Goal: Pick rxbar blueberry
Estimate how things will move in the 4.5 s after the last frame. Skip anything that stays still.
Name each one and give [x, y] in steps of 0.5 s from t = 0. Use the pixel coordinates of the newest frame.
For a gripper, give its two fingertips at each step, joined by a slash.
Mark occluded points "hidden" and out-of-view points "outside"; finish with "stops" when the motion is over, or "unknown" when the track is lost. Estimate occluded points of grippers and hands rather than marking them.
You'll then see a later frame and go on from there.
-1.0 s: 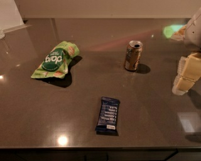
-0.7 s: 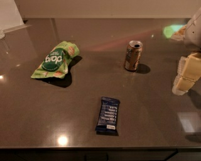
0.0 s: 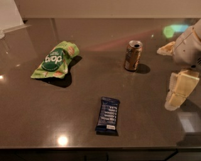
dark blue RXBAR blueberry bar: [108, 115] [108, 115] [108, 115] [108, 115] [108, 115] [108, 114] [108, 113] [111, 108] hidden hidden
robot gripper: [158, 52]/[170, 108] [140, 68]/[152, 125] [122, 81]/[133, 139] [112, 86]/[121, 143] [106, 87]/[113, 144] [104, 94]/[108, 134] [104, 98]/[106, 125] [107, 95]/[109, 113] [112, 93]/[112, 96] [114, 86]/[115, 90]

